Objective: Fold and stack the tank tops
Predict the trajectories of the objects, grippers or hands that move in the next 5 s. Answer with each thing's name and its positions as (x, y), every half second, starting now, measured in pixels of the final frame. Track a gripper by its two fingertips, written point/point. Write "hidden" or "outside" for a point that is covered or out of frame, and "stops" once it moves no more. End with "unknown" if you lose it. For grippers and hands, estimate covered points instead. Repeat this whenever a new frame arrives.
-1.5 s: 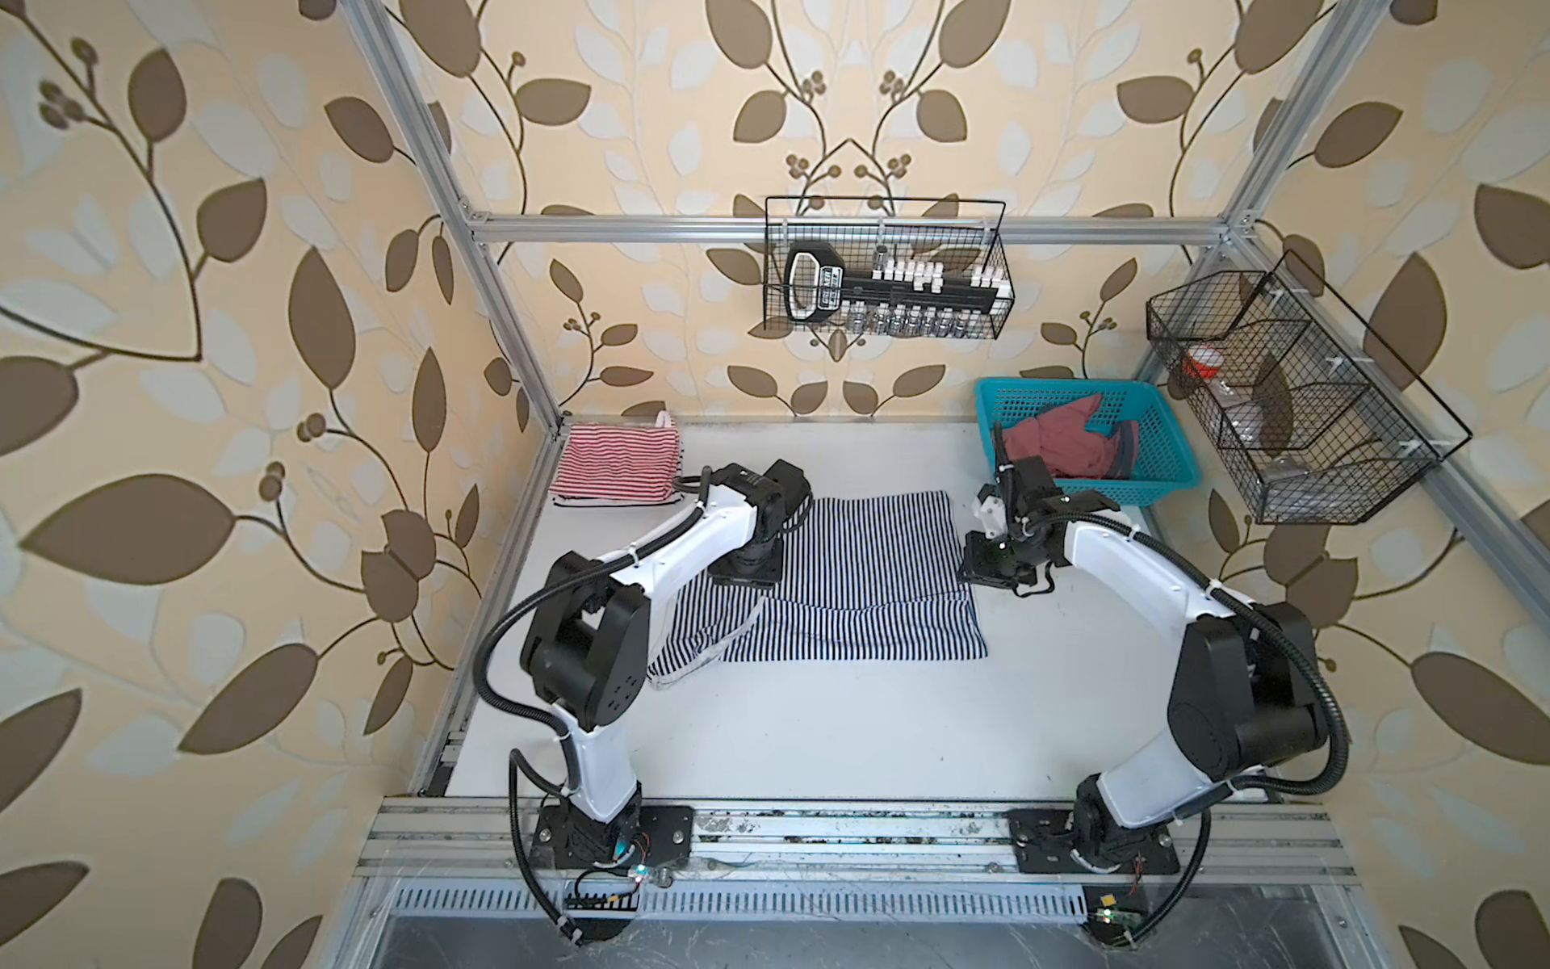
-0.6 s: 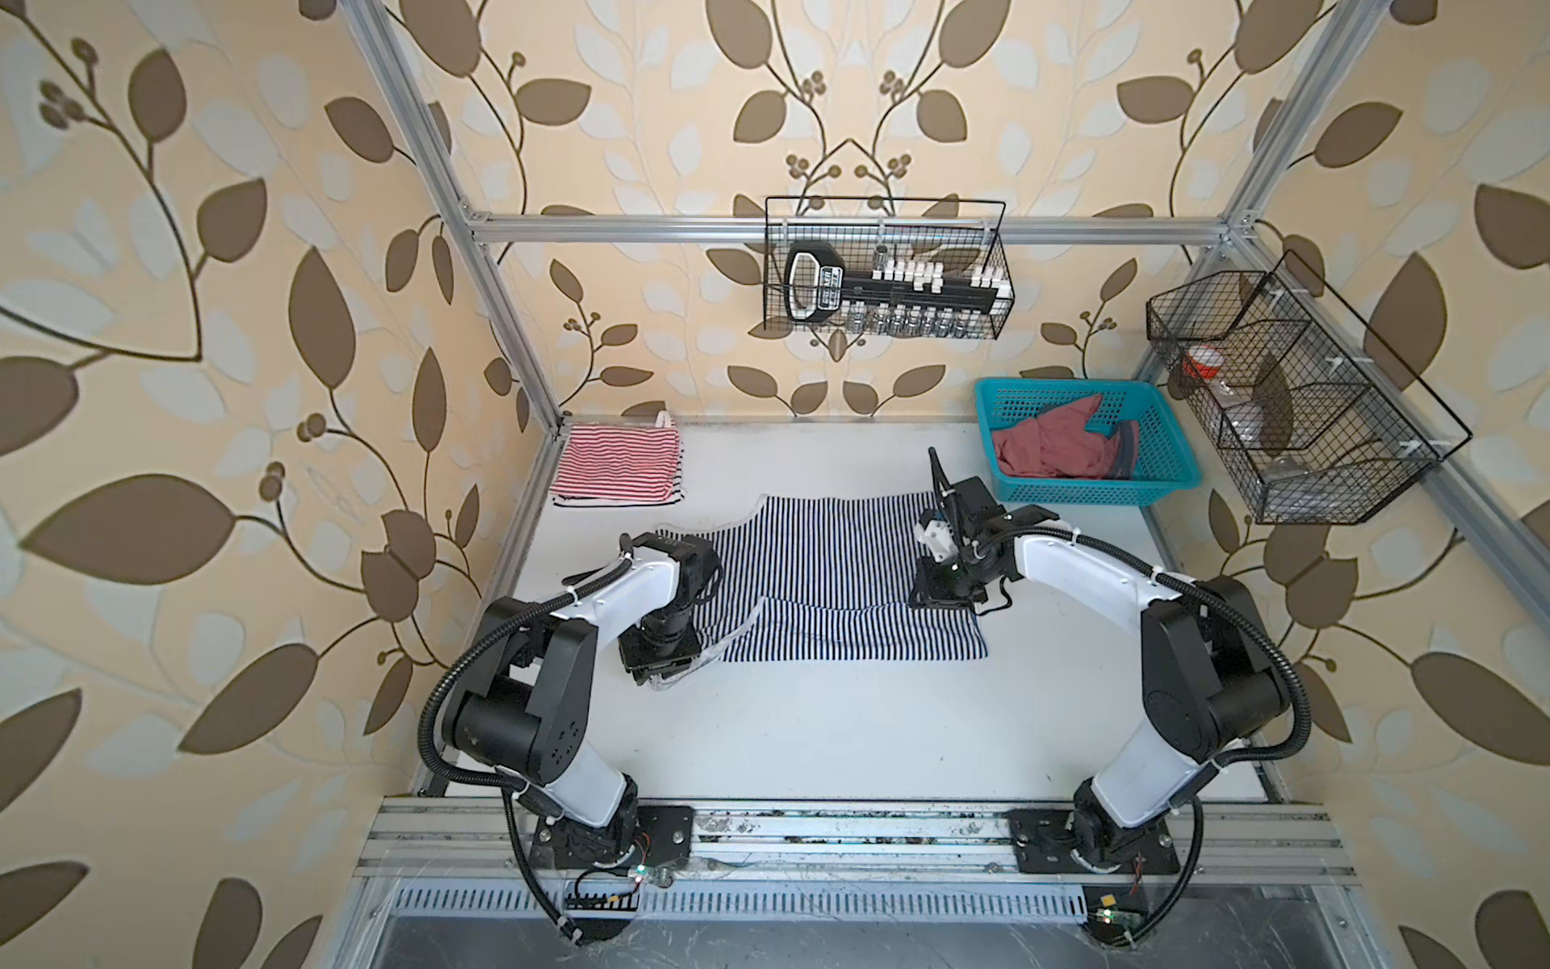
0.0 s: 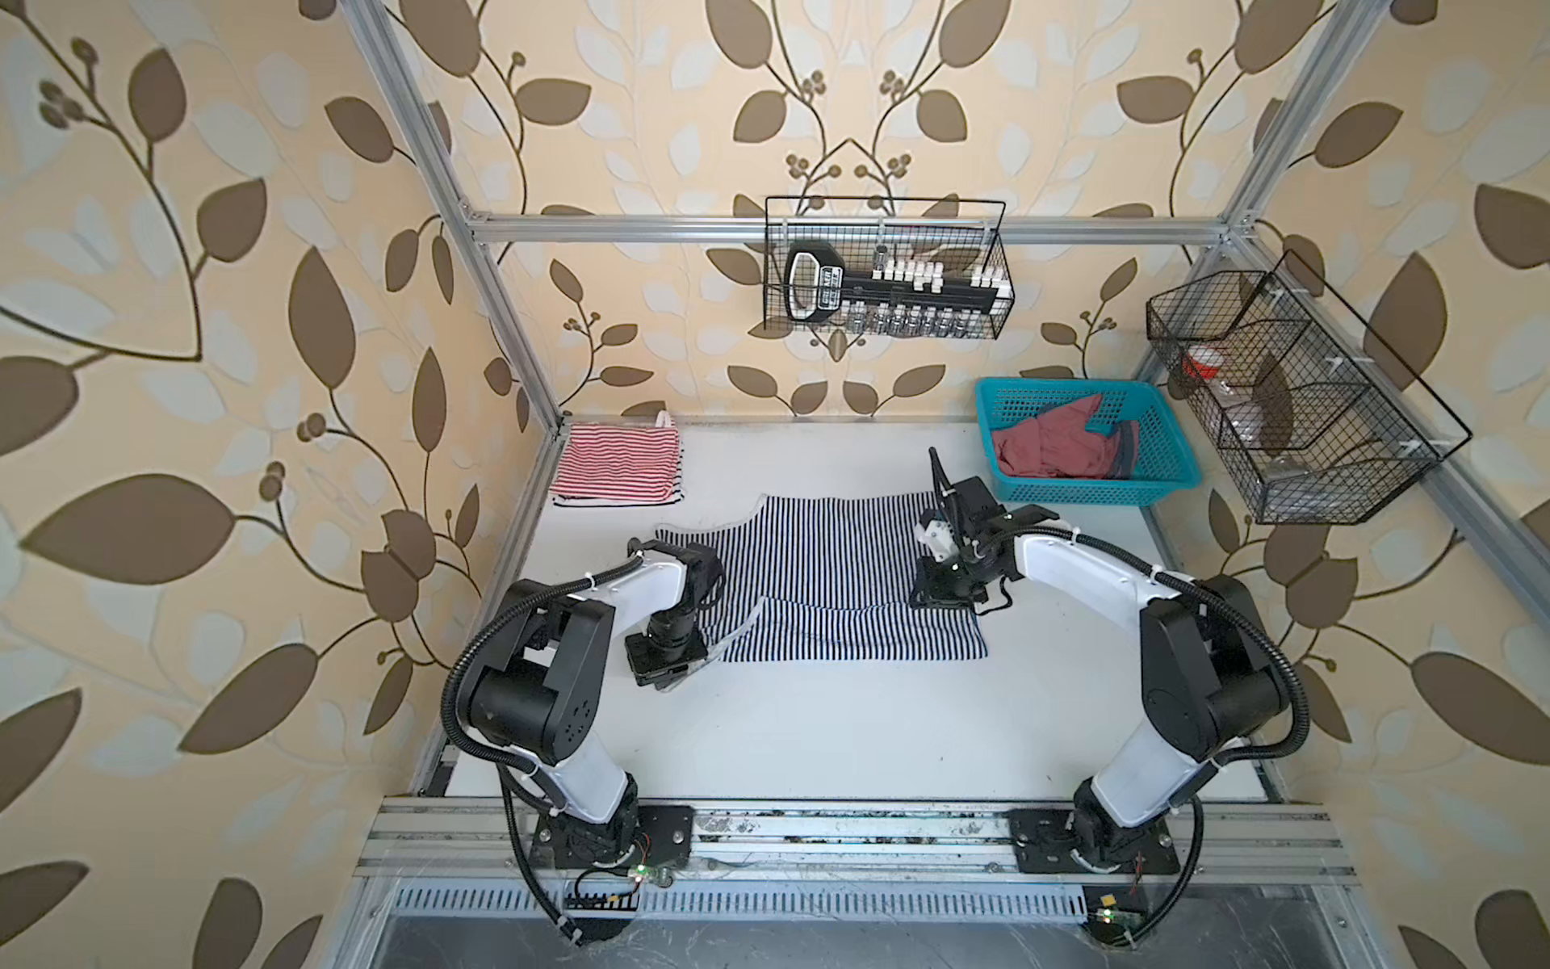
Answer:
navy and white striped tank top: (828, 589) (827, 589) (826, 589) (826, 589) (826, 589) (826, 589) (826, 589) (819, 599) (809, 620) (806, 633) (806, 635)
robot's left gripper: (659, 686)/(660, 686) (649, 666)/(649, 666) (633, 668)/(634, 668) (622, 672)/(630, 669) (595, 613)/(624, 600) (729, 587)/(730, 586) (754, 626)/(754, 626) (747, 634)/(748, 634) (736, 659)/(737, 658) (724, 668)/(726, 668) (721, 556)/(739, 555)
robot's right gripper: (911, 603)/(921, 604) (911, 613)/(917, 613) (915, 631)/(916, 631) (916, 631)/(918, 631) (920, 619)/(928, 620) (939, 608)/(945, 609) (934, 646)/(938, 646) (927, 666)/(930, 666) (927, 693)/(930, 693) (936, 711)/(946, 711) (938, 576)/(956, 578)

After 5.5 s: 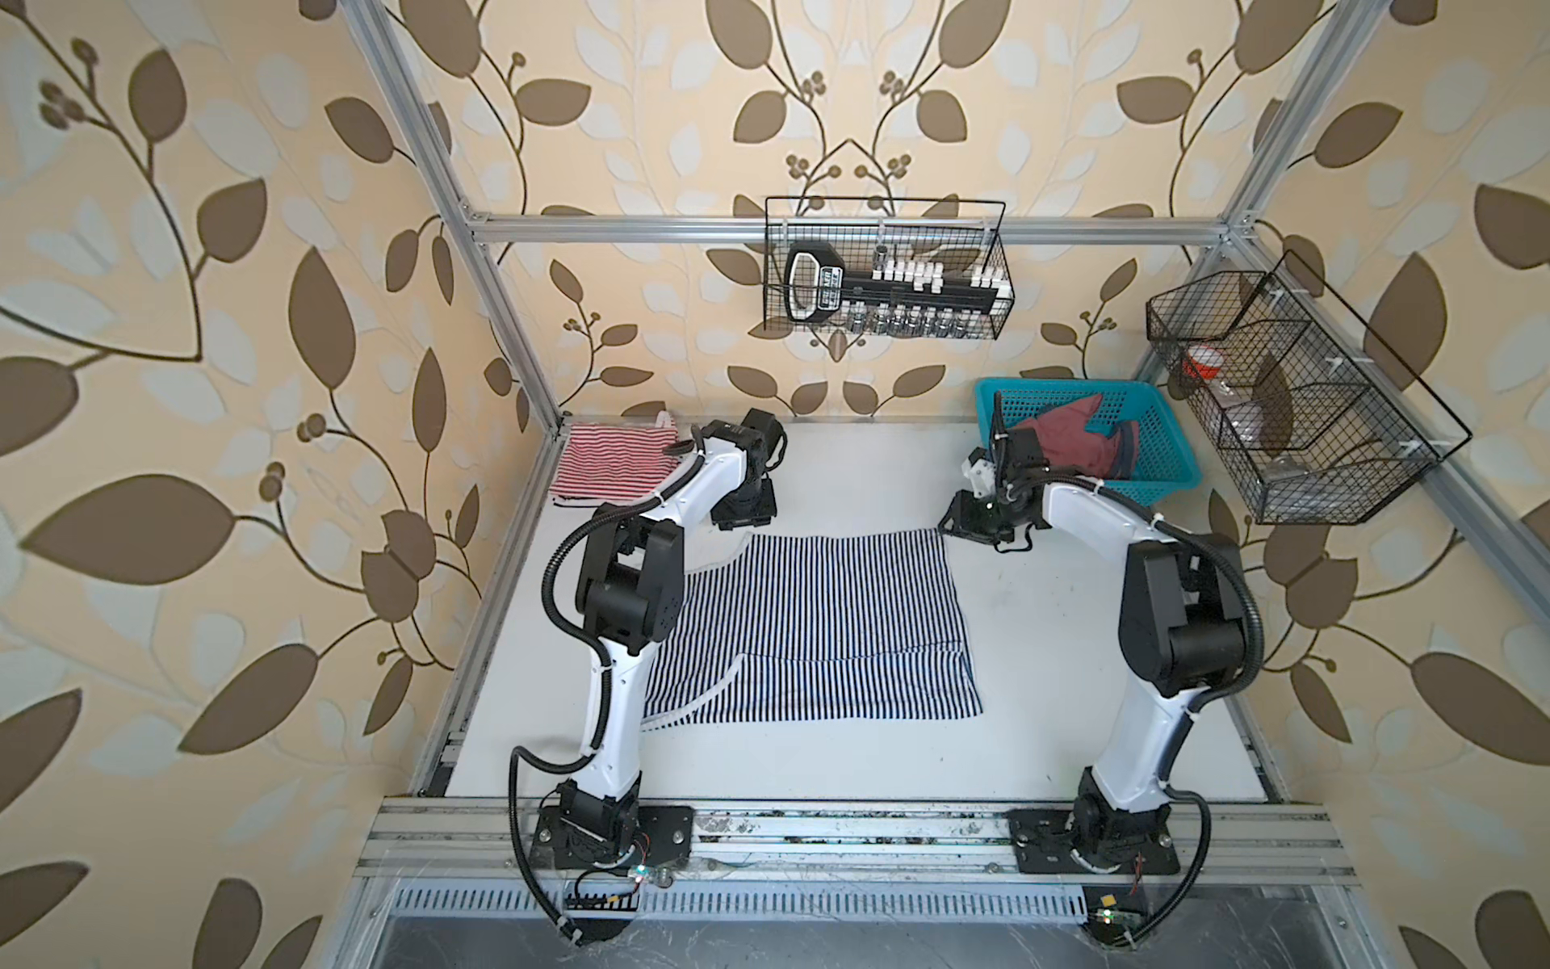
robot's left gripper: (733, 526)/(754, 523) (741, 539)/(761, 537) (741, 539)/(762, 537) (746, 530)/(765, 528) (749, 532)/(765, 530) (750, 533)/(755, 533) (750, 538)/(751, 537) (745, 546)/(745, 546) (743, 574)/(744, 574) (742, 602)/(743, 602) (740, 617)/(745, 617)
robot's right gripper: (940, 527)/(955, 531) (933, 513)/(948, 517) (933, 521)/(946, 525) (930, 525)/(940, 526) (935, 527)/(936, 528) (935, 527)/(935, 528) (939, 522)/(940, 522) (947, 536)/(947, 536) (954, 562)/(955, 562) (958, 598)/(958, 598) (959, 615)/(959, 615)

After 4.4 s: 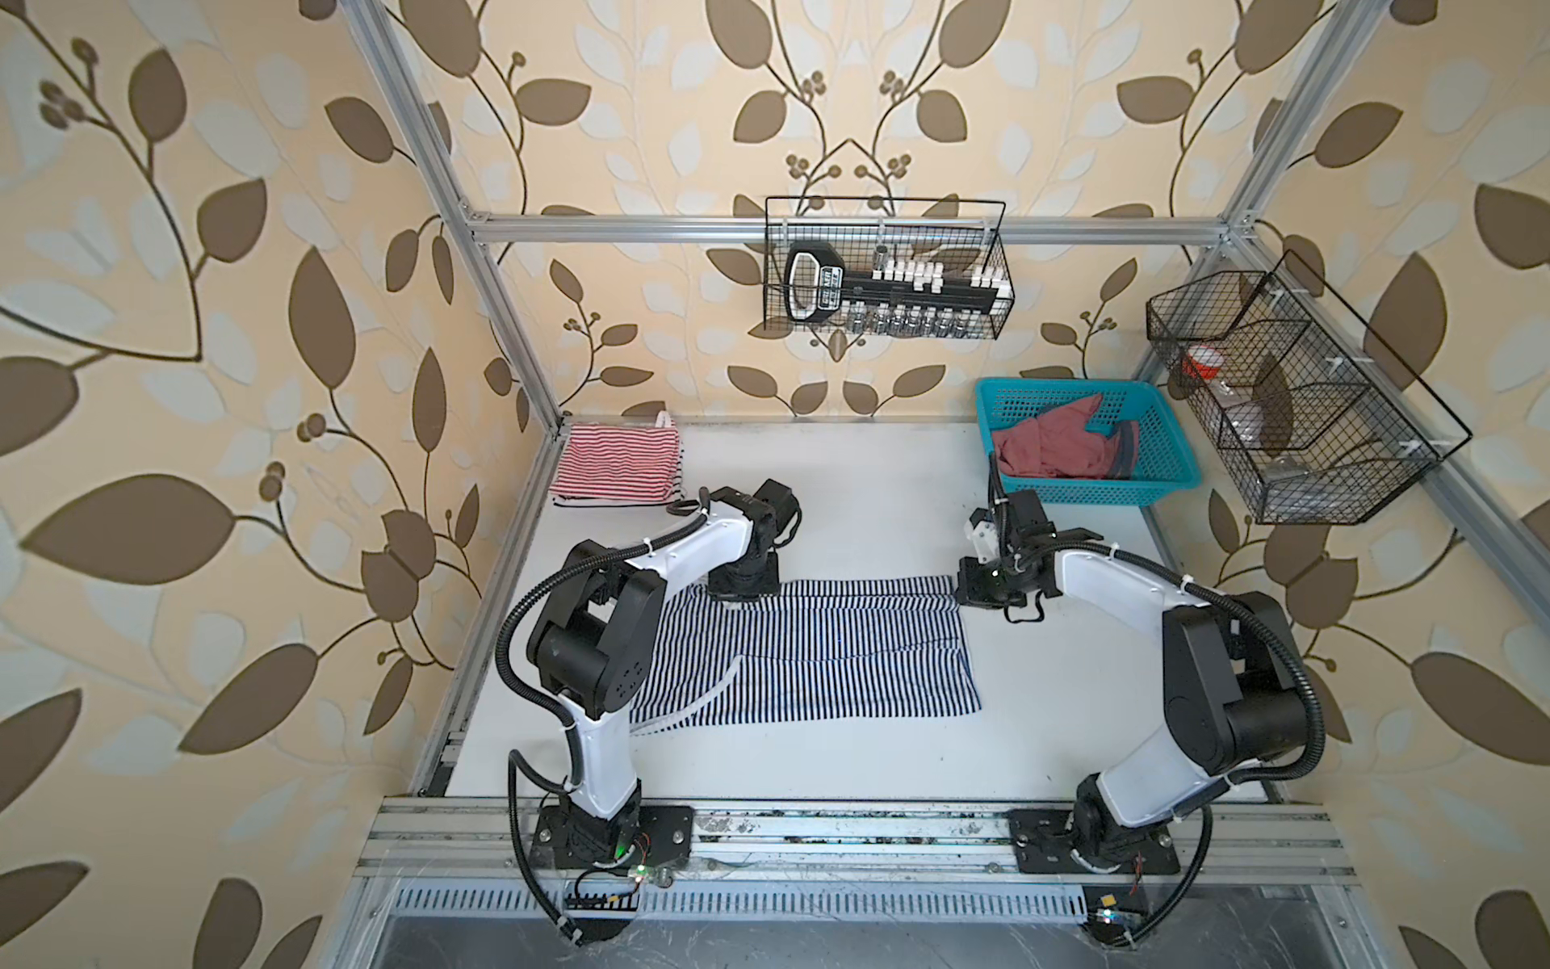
robot's left gripper: (741, 597)/(742, 597) (741, 615)/(744, 615) (728, 626)/(743, 626) (677, 539)/(698, 536) (665, 550)/(683, 549) (646, 569)/(664, 566) (633, 575)/(652, 572) (635, 559)/(656, 555) (633, 572)/(648, 570) (628, 599)/(632, 598) (618, 616)/(631, 612)
robot's right gripper: (957, 595)/(958, 595) (959, 613)/(959, 613) (959, 622)/(969, 623) (963, 612)/(975, 612) (959, 611)/(969, 612) (953, 614)/(963, 614) (948, 618)/(957, 618) stops

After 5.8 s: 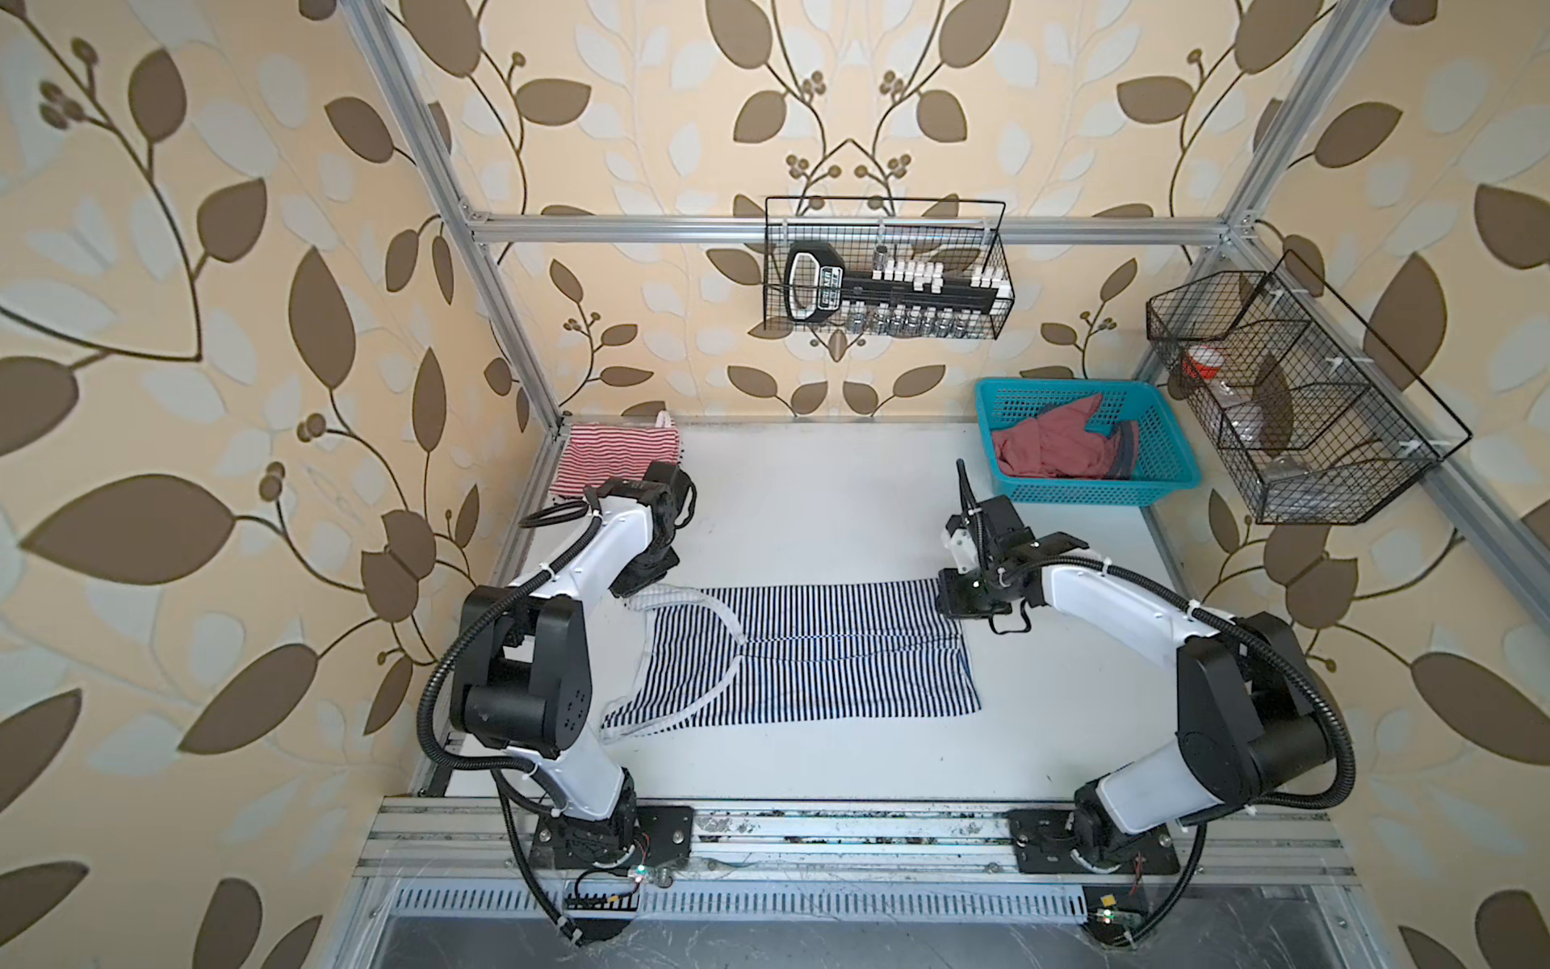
navy and white striped tank top: (804, 654) (804, 655) (804, 656) (824, 646) (850, 633) stops
robot's left gripper: (624, 587)/(636, 581) (721, 601)/(722, 601) (721, 603)/(722, 603) (763, 578)/(763, 578) (831, 528)/(832, 528) (890, 524)/(891, 524) (896, 527)/(897, 527) (874, 465)/(892, 465) (778, 560)/(798, 561) (755, 711)/(781, 713) (764, 747)/(792, 746)
robot's right gripper: (936, 606)/(944, 606) (903, 610)/(904, 610) (911, 634)/(911, 634) (931, 667)/(933, 668) (926, 686)/(931, 687) (880, 711)/(886, 712) (855, 713)/(863, 714) (872, 709)/(887, 709) (914, 716)/(936, 714) (937, 746)/(962, 745) (929, 748)/(953, 748)

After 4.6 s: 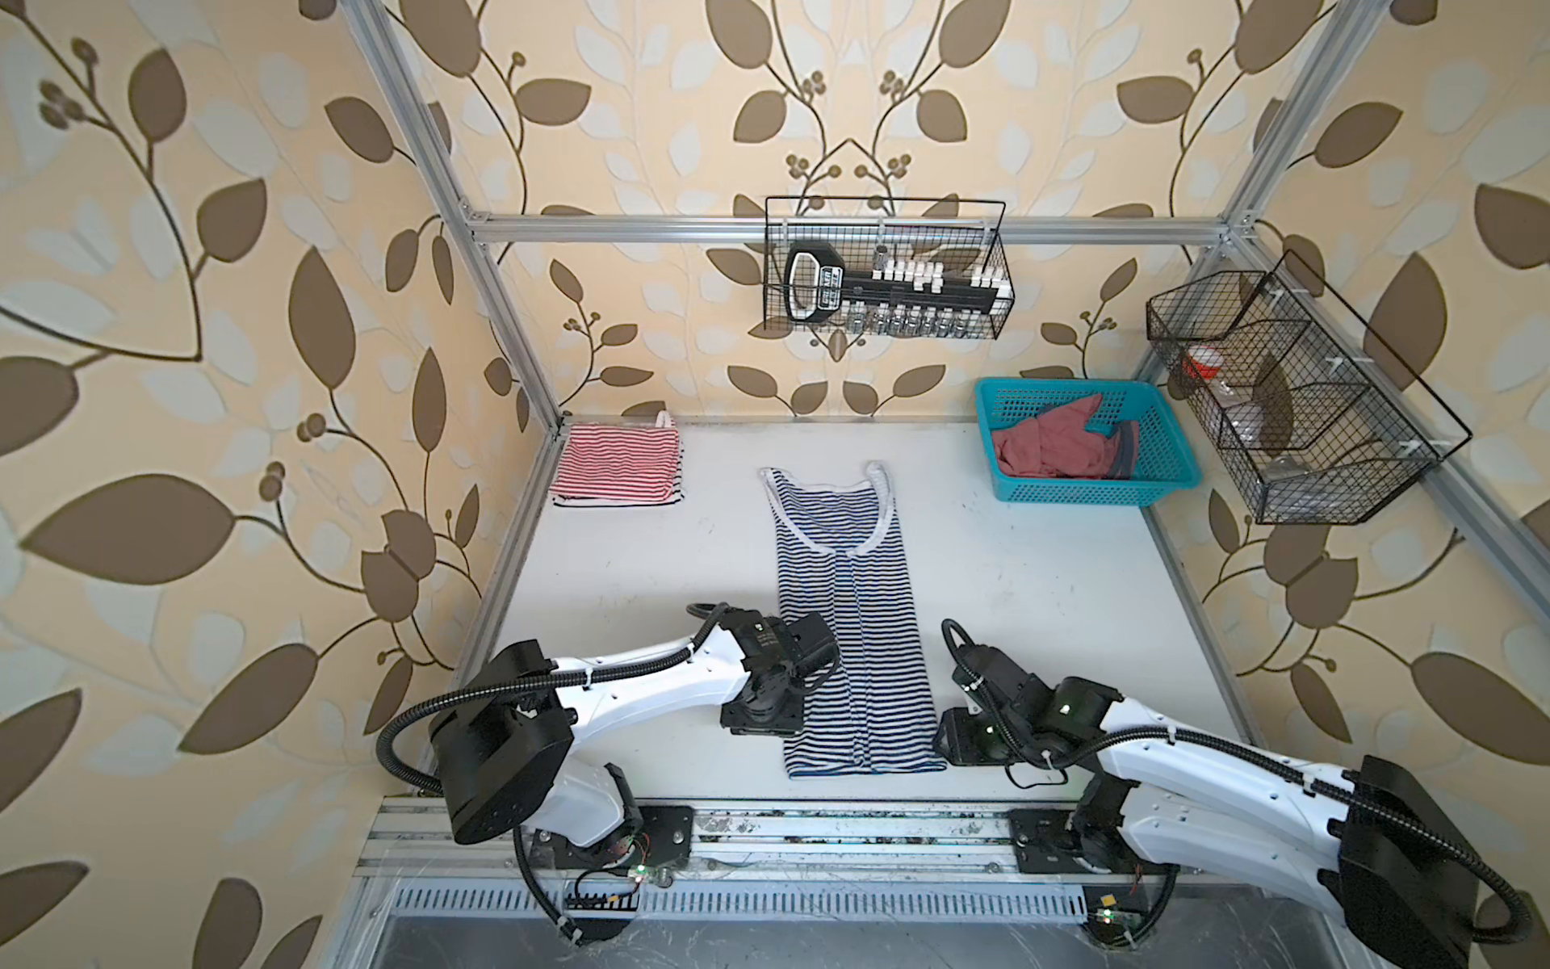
navy and white striped tank top: (850, 632) (850, 632) (850, 632) (850, 635) (850, 626) (846, 593) (844, 572) (841, 566) stops
robot's left gripper: (755, 723)/(782, 725) (766, 749)/(795, 748) (777, 766)/(805, 764) (795, 771)/(797, 770) (793, 749)/(794, 749) (788, 680)/(789, 680) (781, 618)/(782, 618) (779, 579)/(780, 579) (785, 560)/(786, 560) (781, 563)/(789, 562) (781, 543)/(799, 540)
robot's right gripper: (936, 747)/(960, 747) (928, 749)/(951, 749) (925, 752)/(945, 752) (932, 761)/(935, 761) (929, 749)/(930, 749) (913, 680)/(913, 680) (908, 613)/(909, 613) (898, 572)/(899, 572) (897, 561)/(898, 561) (892, 565)/(899, 567) (895, 548)/(906, 553)

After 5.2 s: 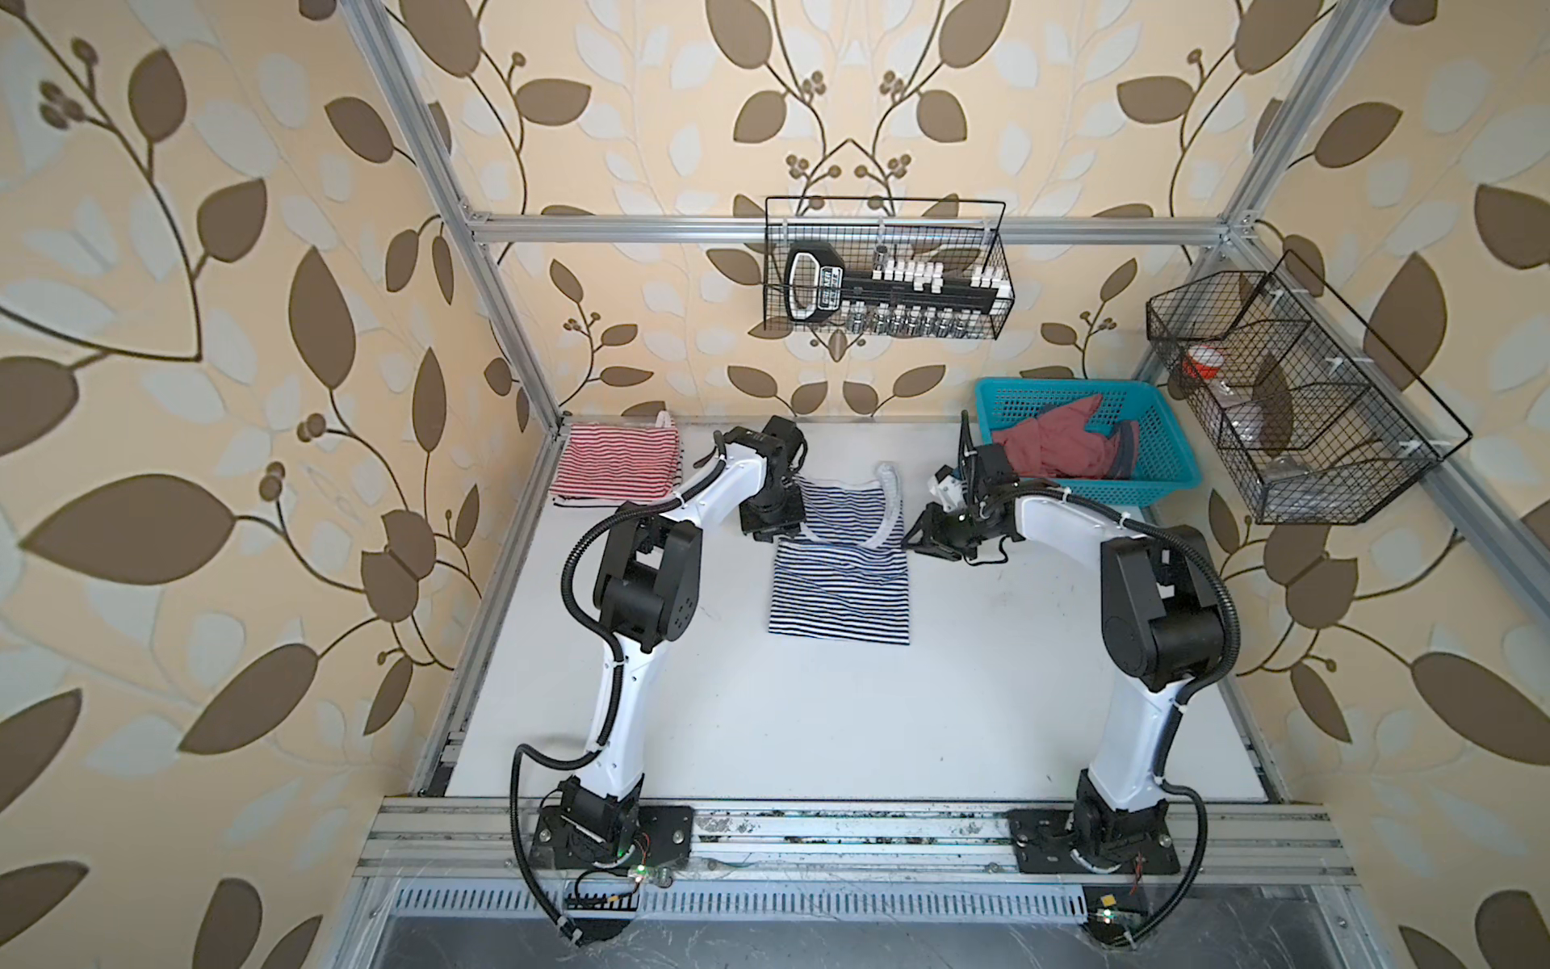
navy and white striped tank top: (838, 560) (838, 560) (838, 560) (838, 560) (838, 560) (839, 568) (842, 602) (850, 638) (853, 630) (851, 616) (849, 608)
robot's left gripper: (774, 538)/(792, 534) (731, 562)/(760, 557) (749, 623)/(783, 617) (754, 632)/(787, 624) (763, 636)/(789, 629) (783, 638)/(784, 637) (780, 687)/(782, 687) (786, 729)/(787, 729) (784, 693)/(785, 693) (783, 635)/(785, 634) (780, 600)/(782, 600)
robot's right gripper: (902, 543)/(914, 548) (903, 592)/(919, 595) (902, 632)/(921, 635) (897, 636)/(917, 640) (893, 634)/(905, 637) (899, 639)/(899, 639) (908, 680)/(908, 680) (921, 723)/(922, 723) (926, 697)/(926, 697) (924, 636)/(924, 636) (914, 597)/(914, 597)

